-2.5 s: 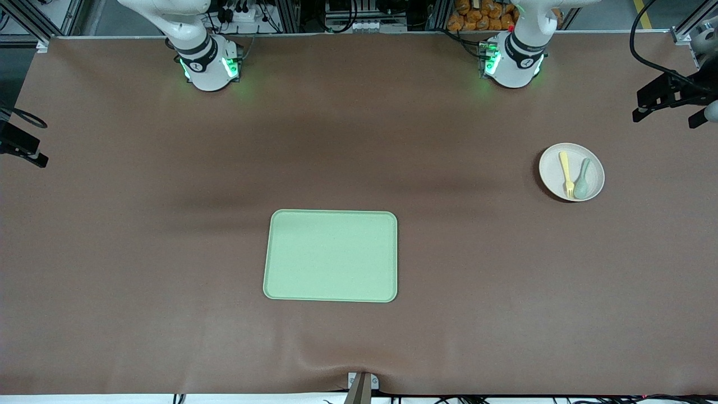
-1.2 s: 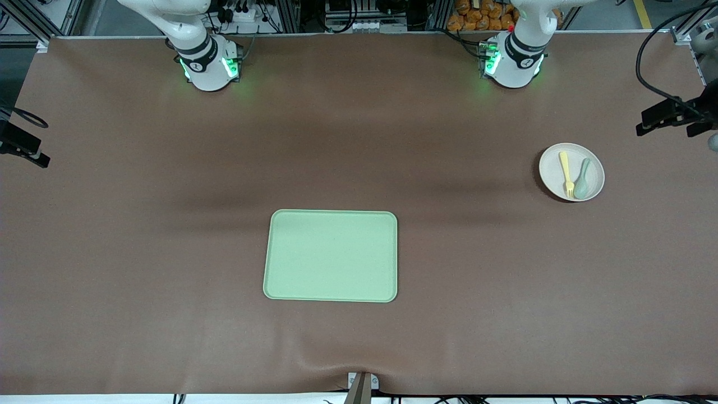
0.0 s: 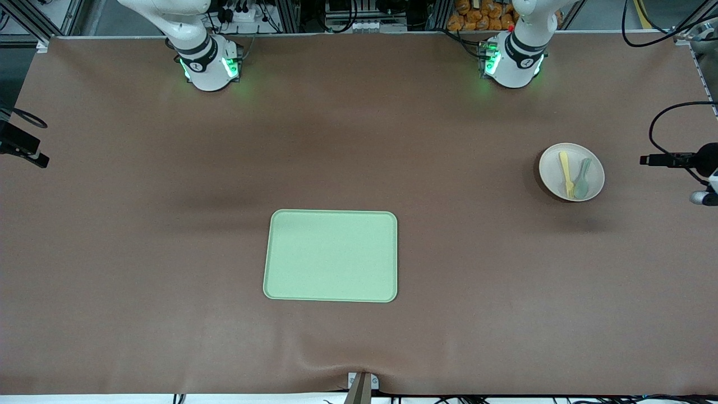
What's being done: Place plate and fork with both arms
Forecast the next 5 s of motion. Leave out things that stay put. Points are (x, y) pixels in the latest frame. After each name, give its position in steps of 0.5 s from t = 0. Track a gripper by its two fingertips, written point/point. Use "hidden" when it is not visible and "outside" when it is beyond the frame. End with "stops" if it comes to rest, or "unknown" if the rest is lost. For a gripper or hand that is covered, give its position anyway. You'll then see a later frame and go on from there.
round beige plate: (572, 172) (572, 172) (572, 172) (572, 172) (572, 172) (572, 174) (571, 178) (563, 192) (548, 213) (507, 225) (455, 233)
yellow fork: (567, 174) (567, 174) (567, 174) (567, 174) (567, 174) (567, 176) (567, 180) (558, 194) (543, 215) (502, 228) (449, 237)
pale green spoon: (582, 178) (582, 178) (582, 178) (582, 178) (582, 178) (582, 180) (583, 183) (576, 196) (562, 217) (522, 229) (470, 236)
robot's left gripper: (642, 161)/(672, 161) (623, 164)/(651, 166) (606, 177)/(633, 180) (596, 179)/(622, 181) (590, 178)/(615, 181) (593, 181)/(603, 182) (597, 182)/(599, 182) (601, 191)/(603, 191) (592, 214)/(594, 214) (535, 234)/(537, 235) (486, 234)/(488, 235)
robot's right gripper: outside/(46, 164) outside/(46, 164) outside/(46, 164) outside/(46, 164) outside/(46, 164) outside/(47, 164) outside/(46, 164) outside/(46, 164) outside/(45, 164) (4, 171)/(50, 168) (18, 181)/(61, 179)

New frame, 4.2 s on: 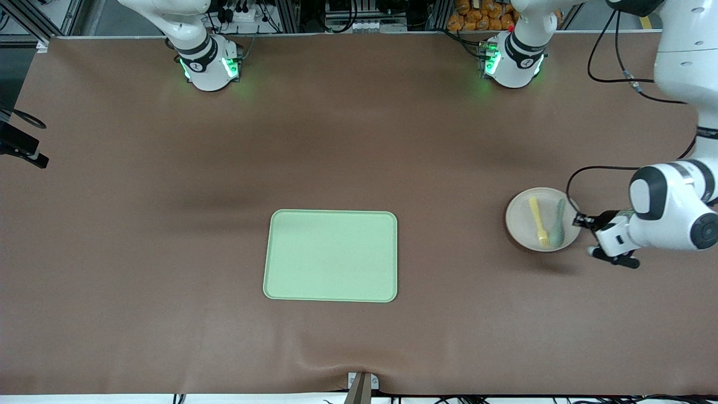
round beige plate: (543, 220) (491, 228) (439, 235) (397, 242) (370, 250) (358, 254) (356, 256) stops
yellow fork: (538, 222) (485, 231) (434, 239) (392, 247) (366, 255) (354, 259) stops
pale green spoon: (558, 223) (506, 231) (455, 237) (413, 243) (387, 251) (375, 254) (372, 255) (368, 253) (365, 248) stops
robot's left gripper: (576, 222)/(577, 223) (519, 236)/(521, 236) (470, 235)/(471, 235) (424, 239)/(426, 239) (399, 245)/(401, 245) (388, 251)/(390, 251) (384, 250)/(386, 251) (379, 251)/(389, 252) (380, 261)/(408, 264) (426, 266)/(455, 268) (489, 268)/(522, 268)
robot's right gripper: outside/(46, 164) (11, 176)/(56, 174) (17, 181)/(60, 179) (19, 200)/(62, 199) (42, 215)/(82, 213) (49, 218)/(87, 217) (78, 227)/(115, 223) (113, 234)/(150, 231) (154, 248)/(192, 243) (219, 260)/(256, 256) (260, 258)/(294, 264)

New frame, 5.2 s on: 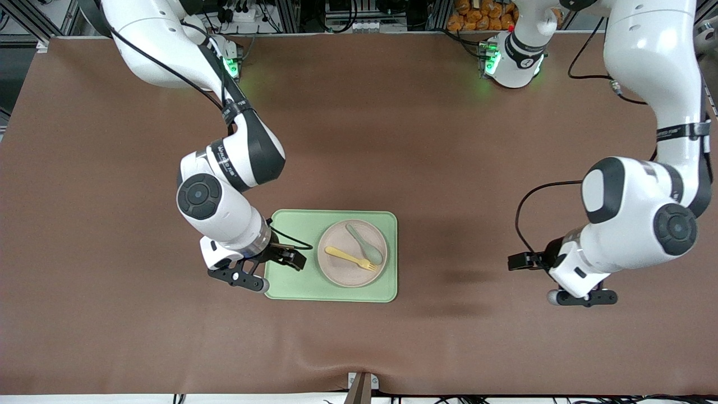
robot's left gripper: (512, 267)/(546, 266) (561, 250)/(600, 248) (597, 214)/(638, 210) (577, 178)/(622, 179) (589, 129)/(639, 135) (593, 124)/(643, 130) (597, 125)/(647, 130) (595, 127)/(644, 127) (614, 133)/(662, 130) stops
robot's right gripper: (266, 257)/(298, 267) (284, 264)/(319, 261) (311, 261)/(344, 247) (322, 254)/(352, 237) (327, 255)/(353, 239) (336, 257)/(360, 241) (336, 269)/(356, 256) (332, 269)/(351, 256) (338, 264)/(354, 253) stops

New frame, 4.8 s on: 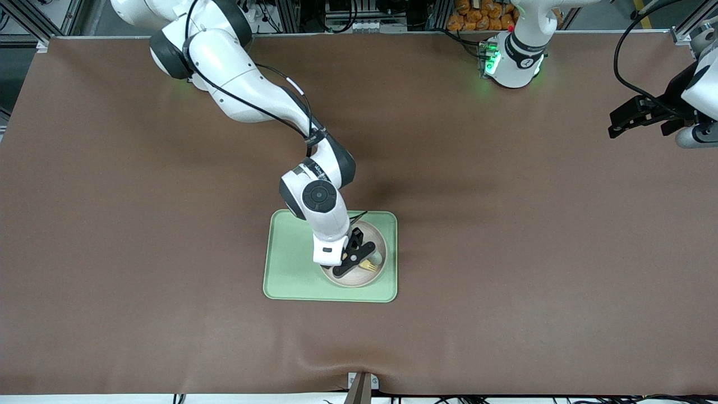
yellow fork: (350, 258) (350, 258) (350, 258) (350, 259) (349, 260) (348, 261) (351, 258) (343, 259) (312, 267) (300, 266) (298, 264)
robot's right gripper: (336, 265)/(351, 253) (338, 264)/(353, 252) (337, 264)/(353, 253) (337, 267)/(352, 255) (345, 263)/(349, 260) (345, 262)/(349, 260) (348, 259)/(352, 256) (345, 259)/(350, 256) (306, 272)/(311, 270) (295, 266)/(300, 264) (294, 261)/(299, 259)

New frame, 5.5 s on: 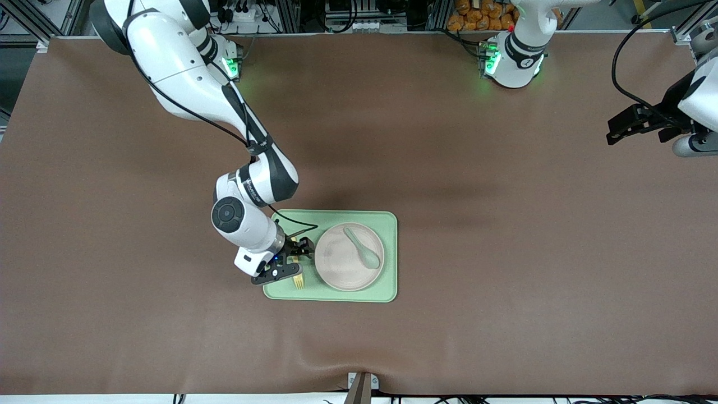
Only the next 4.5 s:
robot's right gripper: (284, 262)/(308, 255) (282, 258)/(311, 248) (260, 253)/(292, 242) (153, 239)/(189, 234) (62, 200)/(101, 198) (49, 153)/(90, 151) (28, 160)/(74, 160) (30, 156)/(77, 155) stops

